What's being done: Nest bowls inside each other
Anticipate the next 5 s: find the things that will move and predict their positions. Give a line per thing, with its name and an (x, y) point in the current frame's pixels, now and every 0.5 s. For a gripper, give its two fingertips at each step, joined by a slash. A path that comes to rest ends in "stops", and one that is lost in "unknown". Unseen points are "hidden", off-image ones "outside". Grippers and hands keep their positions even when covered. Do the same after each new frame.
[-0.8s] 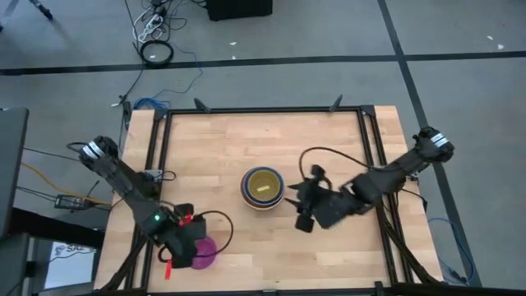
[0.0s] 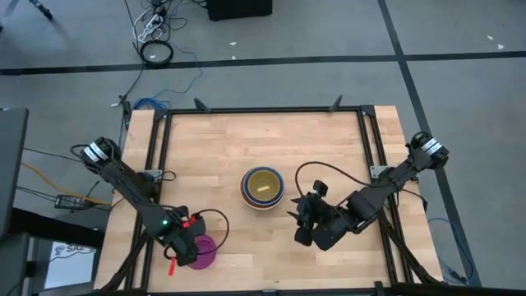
purple bowl: (200, 252) (204, 254) (208, 257) (223, 248) (247, 233) (254, 199) (256, 191) (264, 187) stops
robot's left gripper: (191, 236)/(192, 243) (194, 236)/(196, 242) (204, 242)/(204, 242) (223, 242)/(223, 242) (247, 214)/(247, 214) (254, 183)/(254, 183) (253, 176)/(253, 176) (263, 172)/(264, 175) (260, 172)/(261, 175) (266, 187)/(266, 191) (237, 190)/(235, 195)
robot's right gripper: (289, 213)/(292, 203) (288, 212)/(292, 202) (287, 208)/(292, 199) (287, 205)/(291, 196) (287, 204)/(291, 194) (287, 203)/(291, 193) (286, 202)/(291, 192) (286, 201)/(291, 192) (286, 201)/(291, 192) (282, 221)/(284, 210) (264, 228)/(264, 214)

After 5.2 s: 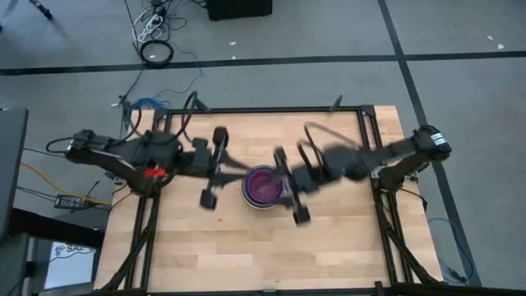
robot's left gripper: (251, 170)/(250, 176) (217, 111)/(218, 116) (160, 122)/(159, 127) (182, 147)/(182, 151) (202, 163)/(201, 167) (208, 172)/(208, 176) stops
robot's right gripper: (260, 208)/(255, 194) (301, 136)/(295, 122) (367, 141)/(360, 126) (356, 161)/(349, 150) (334, 176)/(329, 167) (331, 187)/(326, 177) (358, 180)/(353, 170) (340, 189)/(335, 180) (337, 191)/(332, 182) stops

